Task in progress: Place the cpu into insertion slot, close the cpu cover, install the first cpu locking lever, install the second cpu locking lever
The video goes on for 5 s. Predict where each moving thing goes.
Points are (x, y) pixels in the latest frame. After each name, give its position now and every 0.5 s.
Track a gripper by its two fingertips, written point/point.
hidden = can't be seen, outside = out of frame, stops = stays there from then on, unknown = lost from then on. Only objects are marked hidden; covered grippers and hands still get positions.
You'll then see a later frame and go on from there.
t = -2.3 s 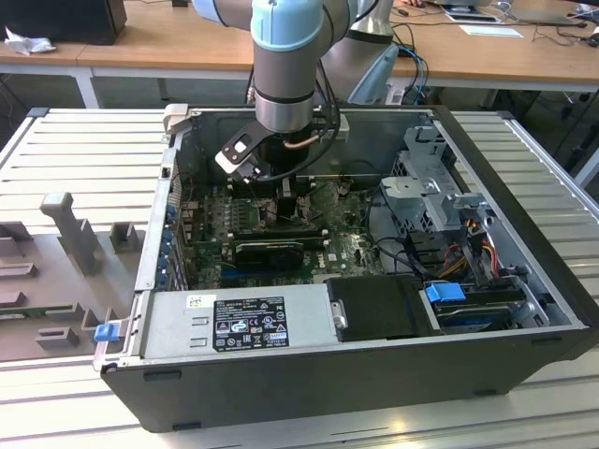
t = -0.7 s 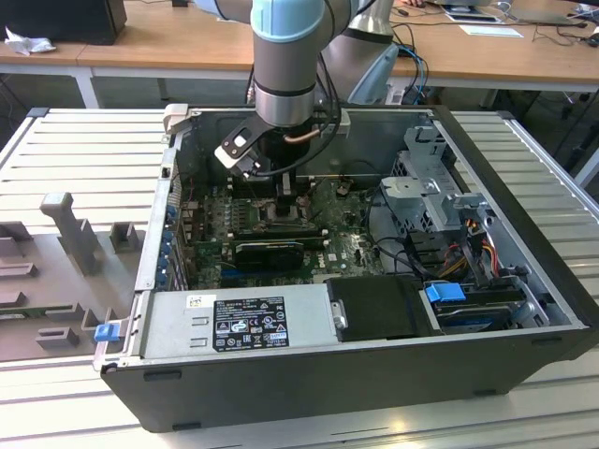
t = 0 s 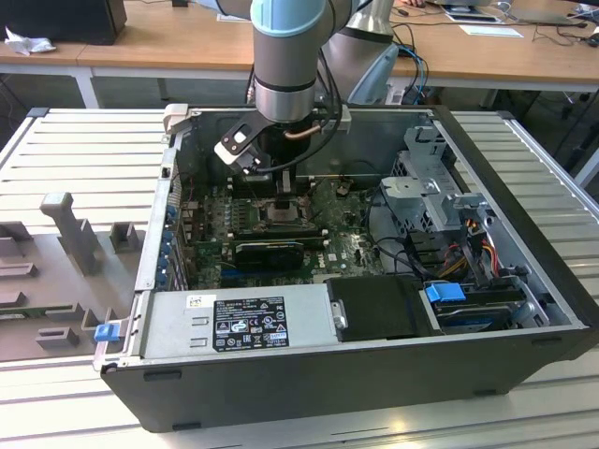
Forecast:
gripper: (282, 208)/(282, 208) (283, 207)/(283, 206) (284, 206)/(284, 206) (285, 205)/(285, 205) (285, 205)/(285, 204) (285, 204)/(285, 203) (285, 202)/(285, 202) (286, 200)/(286, 200) (287, 200)/(287, 200) (287, 198)/(287, 198) (291, 192)/(291, 192)

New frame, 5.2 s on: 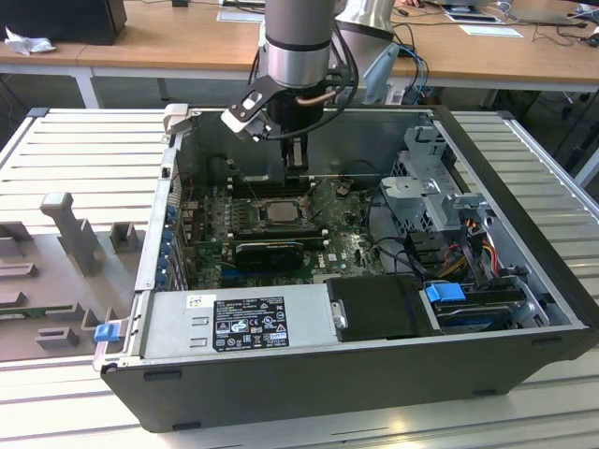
metal CPU socket cover: (319, 199) (319, 199) (319, 199) (319, 199) (319, 199) (319, 199) (319, 199) (318, 199) (312, 197) (303, 197) (292, 199)
gripper: (291, 187)/(291, 187) (295, 180)/(295, 179) (304, 180)/(303, 180) (311, 182)/(311, 182) (318, 183)/(318, 183) (331, 183)/(331, 183) (339, 184)/(339, 184) (341, 189)/(341, 188) (336, 189)/(336, 189) (323, 190)/(323, 189) (306, 191)/(306, 191)

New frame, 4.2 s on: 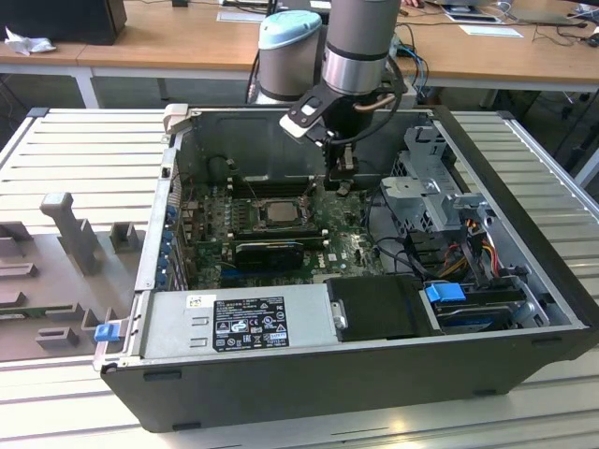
metal CPU socket cover: (310, 196) (299, 198) (288, 205) (284, 211) stops
gripper: (331, 189)/(331, 189) (317, 190)/(317, 190) (303, 192)/(303, 192) (300, 197)/(300, 197) (293, 199)/(292, 198) (288, 199)/(288, 199) (283, 199)/(283, 199) (282, 199)/(282, 198) (283, 192)/(283, 191) (283, 180)/(283, 180) (283, 178)/(283, 178)

